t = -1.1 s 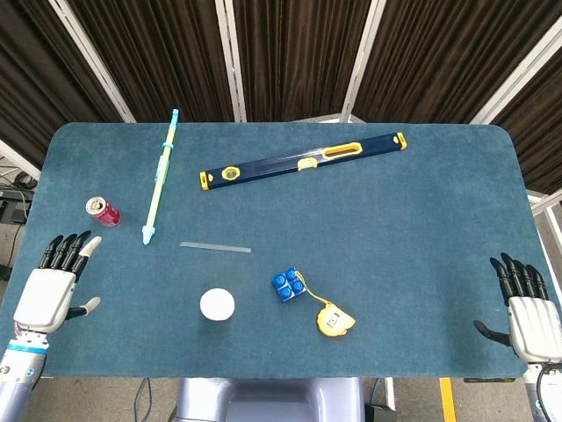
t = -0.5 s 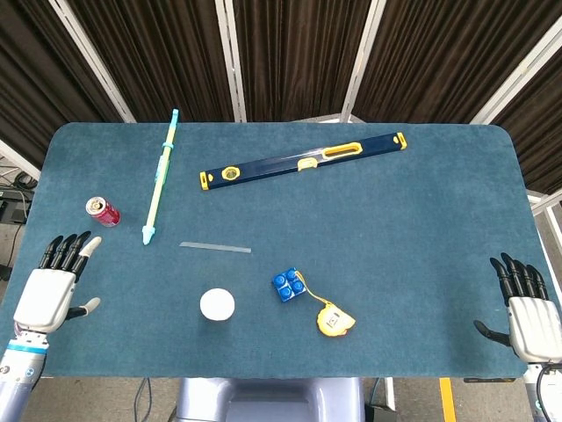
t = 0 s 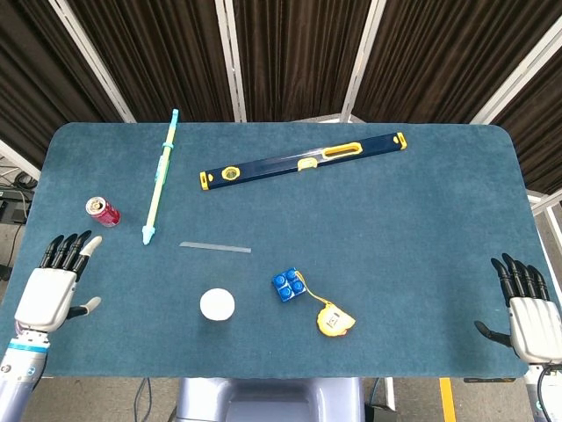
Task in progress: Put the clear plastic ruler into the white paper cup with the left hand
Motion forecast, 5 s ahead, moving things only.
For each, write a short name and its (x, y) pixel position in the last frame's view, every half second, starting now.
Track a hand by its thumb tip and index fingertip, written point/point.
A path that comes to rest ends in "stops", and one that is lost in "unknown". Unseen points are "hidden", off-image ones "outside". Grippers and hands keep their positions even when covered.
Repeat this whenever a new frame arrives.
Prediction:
clear plastic ruler: (215, 247) (215, 247) (215, 247) (215, 247) (215, 247) (216, 248) (212, 238) (213, 229) (230, 235) (237, 258) (220, 283)
left hand: (99, 299)/(100, 237) (120, 273)/(125, 228) (170, 253)/(174, 228) (209, 249)/(214, 231) (224, 255)/(227, 243) (227, 253)/(229, 246) (222, 244)/(223, 239) (223, 235)/(225, 229) (237, 239)/(239, 233) (240, 261)/(243, 255) (223, 285)/(225, 280)

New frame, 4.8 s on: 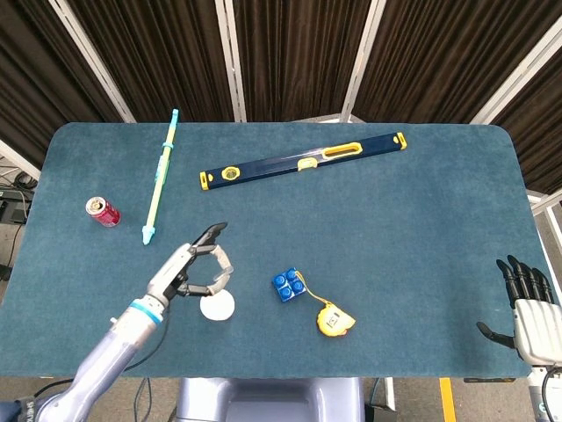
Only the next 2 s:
clear plastic ruler: (223, 274) (216, 292) (214, 298) (202, 299) (204, 293)
left hand: (226, 277)/(228, 272) (219, 295)/(222, 289) (217, 300)/(220, 294) (219, 304)/(227, 285) (205, 279)/(212, 255)

